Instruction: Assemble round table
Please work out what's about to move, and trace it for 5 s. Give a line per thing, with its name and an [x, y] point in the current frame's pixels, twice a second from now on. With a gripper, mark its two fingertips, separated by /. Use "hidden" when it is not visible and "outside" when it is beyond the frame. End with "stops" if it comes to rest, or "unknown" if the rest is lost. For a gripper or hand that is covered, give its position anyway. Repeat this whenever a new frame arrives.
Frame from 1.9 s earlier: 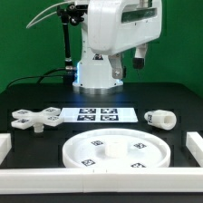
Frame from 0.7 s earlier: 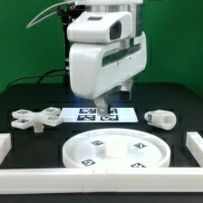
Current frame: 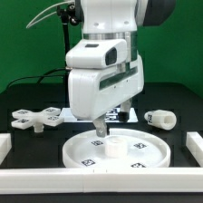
white round tabletop: [116, 152] [116, 152] [116, 152] [115, 152] [115, 152] [122, 152] [130, 152] [137, 152] [140, 152] stops
gripper: [105, 133]/[122, 121] [105, 148]/[122, 135] [105, 154]/[123, 140] [109, 152]/[119, 143] [109, 152]/[119, 143] [117, 152]/[128, 143] [129, 152]/[140, 143] [132, 152]/[143, 142] [129, 153]/[145, 140] [129, 123]/[151, 113] [168, 113]/[191, 107]

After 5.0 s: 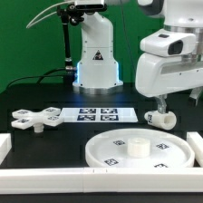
white cylindrical table leg: [160, 119] [160, 119] [160, 119] hidden hidden hidden hidden hidden hidden hidden [171, 96]
gripper: [168, 113]/[191, 107] [166, 114]/[190, 108] [159, 115]/[183, 108] [156, 112]/[180, 108] [152, 114]/[175, 110] [151, 123]/[175, 118] [155, 123]/[172, 119] [157, 120]/[172, 117] [158, 99]/[174, 95] [162, 104]/[178, 99] [167, 91]/[184, 87]

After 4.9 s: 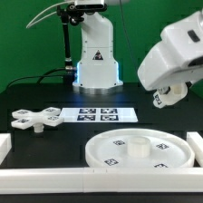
white cylindrical table leg: [170, 95] [174, 101] [175, 95] [161, 101] [151, 106] [144, 113] [141, 115] stops
gripper: [166, 91]/[183, 86] [167, 93]/[185, 89] [166, 83]/[185, 80] [149, 86]/[166, 84] [139, 91]/[156, 89] [133, 98]/[149, 95] [133, 101]/[149, 99] stops

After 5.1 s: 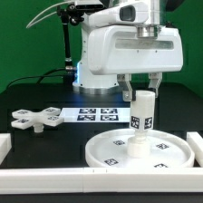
white cylindrical table leg: [142, 115] [143, 116] [141, 116] [141, 116] [141, 118] [141, 121] [141, 124] [141, 126] stops
gripper: [133, 100]/[149, 98] [133, 101]/[150, 99] [132, 101]/[149, 99] [132, 100]/[148, 98] [131, 101]/[147, 99] [132, 107]/[148, 104] [132, 111]/[148, 109] [128, 112]/[152, 108] [127, 103]/[153, 100] [129, 108]/[154, 104] [132, 112]/[158, 106]

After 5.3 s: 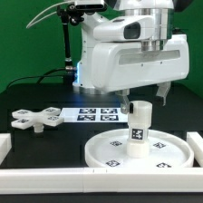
gripper: [130, 113]/[156, 107] [123, 117]/[149, 110] [130, 116]/[146, 112] [130, 116]/[148, 112] [129, 114]/[151, 112] [129, 113]/[150, 113] [132, 112]/[150, 114] [145, 111]/[151, 116] [146, 110]/[156, 117] [141, 111]/[164, 116] [134, 112]/[169, 112]

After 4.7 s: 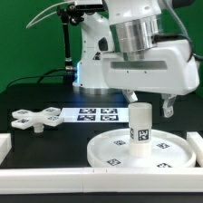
gripper: [136, 112]/[166, 115] [133, 113]/[169, 111] [133, 117]/[165, 110] [136, 118]/[161, 109] [137, 121]/[147, 110] [142, 123]/[138, 112] [147, 125]/[133, 114] [147, 122]/[138, 116] [146, 123]/[138, 116] [139, 123]/[141, 116] [132, 121]/[148, 115]

